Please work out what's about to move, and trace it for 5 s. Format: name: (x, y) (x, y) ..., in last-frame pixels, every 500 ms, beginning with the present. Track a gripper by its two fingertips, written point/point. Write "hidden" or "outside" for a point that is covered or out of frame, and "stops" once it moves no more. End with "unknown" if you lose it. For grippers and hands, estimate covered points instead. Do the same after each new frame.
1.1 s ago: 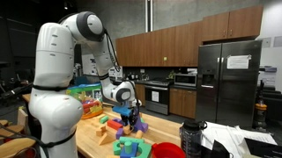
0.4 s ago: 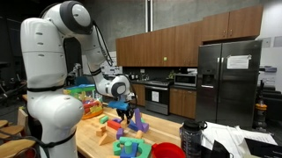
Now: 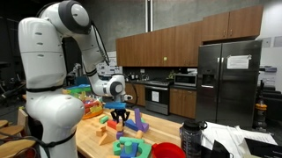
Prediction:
small orange block: (119, 127) (117, 125) (115, 125) (114, 123) (115, 120) (117, 119) stops
gripper: (124, 126)/(120, 125) (122, 124)/(117, 124) (119, 123)/(113, 124) (116, 122)/(111, 124) (117, 119)/(112, 121) (119, 118)/(114, 120) (120, 118)/(116, 120) (118, 119)/(114, 120) (115, 116)/(111, 118) (121, 119)/(117, 120) (123, 119)/(119, 120)

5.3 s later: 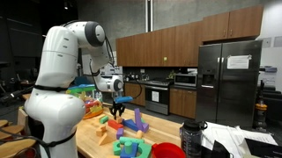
gripper: (120, 118)/(116, 120) (117, 118)/(113, 120) (118, 119)/(114, 120) (117, 120)/(113, 122) (117, 120)/(113, 122) (118, 119)/(112, 122) (118, 119)/(111, 122) (118, 119)/(111, 122) (118, 115)/(109, 120) (116, 105)/(107, 110) (119, 104)/(109, 109)

